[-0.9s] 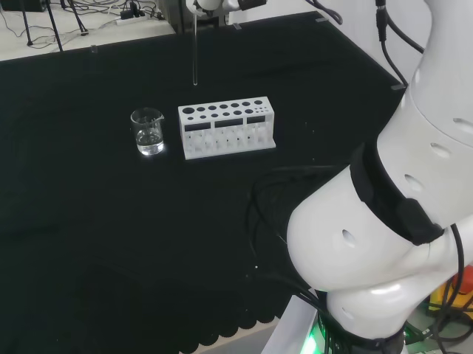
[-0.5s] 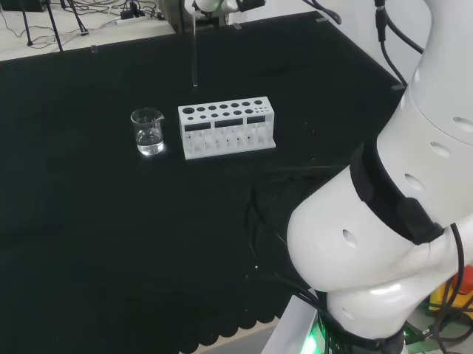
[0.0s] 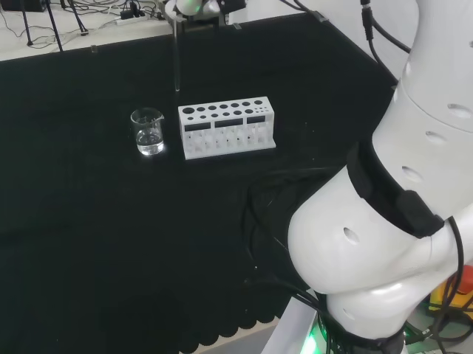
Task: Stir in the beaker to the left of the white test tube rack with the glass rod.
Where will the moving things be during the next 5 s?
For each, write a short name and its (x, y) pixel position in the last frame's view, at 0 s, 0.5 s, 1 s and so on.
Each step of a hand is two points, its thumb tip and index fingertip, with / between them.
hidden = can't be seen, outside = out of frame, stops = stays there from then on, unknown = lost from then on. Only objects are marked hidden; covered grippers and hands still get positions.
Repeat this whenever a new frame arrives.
clear glass rod: (176, 50) (155, 60) (134, 69) (135, 78) (139, 92) (142, 102) (139, 106) (141, 106) (150, 104) stops
robot hand: (179, 16)/(172, 17) (158, 25)/(151, 26) (137, 35)/(130, 35) (137, 42)/(130, 43) (141, 55)/(134, 56) (145, 65)/(137, 67) (142, 71)/(134, 72) (144, 71)/(137, 72) (153, 68)/(145, 70) stops

